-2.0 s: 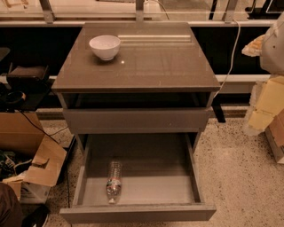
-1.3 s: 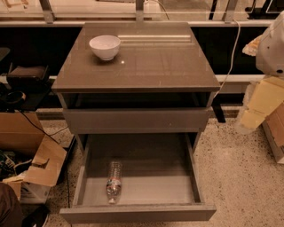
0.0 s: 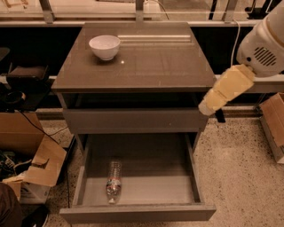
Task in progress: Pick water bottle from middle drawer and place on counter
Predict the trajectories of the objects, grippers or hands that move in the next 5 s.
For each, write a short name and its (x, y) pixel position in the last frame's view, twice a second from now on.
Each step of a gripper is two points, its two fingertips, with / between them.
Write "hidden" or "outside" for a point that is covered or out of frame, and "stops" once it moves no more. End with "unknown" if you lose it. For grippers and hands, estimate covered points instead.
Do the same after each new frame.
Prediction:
robot gripper with yellow fingers: (203, 111)/(250, 57) (178, 114)/(230, 70) (155, 125)/(216, 90) (158, 127)/(218, 90) (153, 129)/(216, 94) (142, 139)/(198, 115) (134, 149)/(187, 131) (132, 150)/(184, 133) (126, 154)/(178, 139) (120, 160)/(169, 148) (117, 163)/(164, 155)

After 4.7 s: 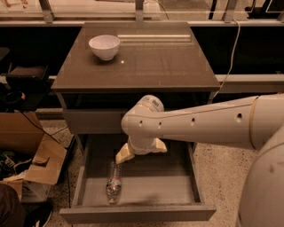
clear plastic water bottle: (114, 182) (114, 182) (114, 182) (114, 182) (114, 182) (114, 182) (114, 182) (114, 182) (115, 182) (117, 180) (116, 174)
robot gripper with yellow fingers: (118, 162)/(166, 151) (117, 163)/(164, 157) (114, 165)/(161, 162) (110, 168)/(155, 167) (103, 173)/(148, 173) (98, 178)/(142, 179) (95, 184)/(138, 184) (95, 186)/(135, 185) (101, 188)/(135, 186) (106, 186)/(133, 184) (106, 180)/(130, 180)

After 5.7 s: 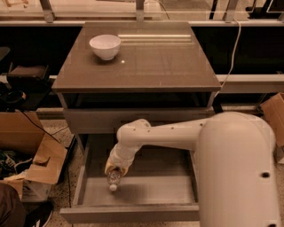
clear plastic water bottle: (116, 168) (129, 159) (142, 150) (155, 138) (165, 110) (165, 97) (167, 91) (167, 76) (166, 60) (163, 59) (160, 58)
robot gripper with yellow fingers: (106, 172)/(125, 173) (120, 164)/(139, 164) (133, 155)/(153, 155) (146, 144)/(167, 144) (154, 118)/(178, 117) (154, 105)/(179, 104) (155, 100)/(180, 98) (155, 84)/(179, 84) (155, 69)/(178, 69) (152, 66)/(175, 67) (149, 64)/(172, 65)

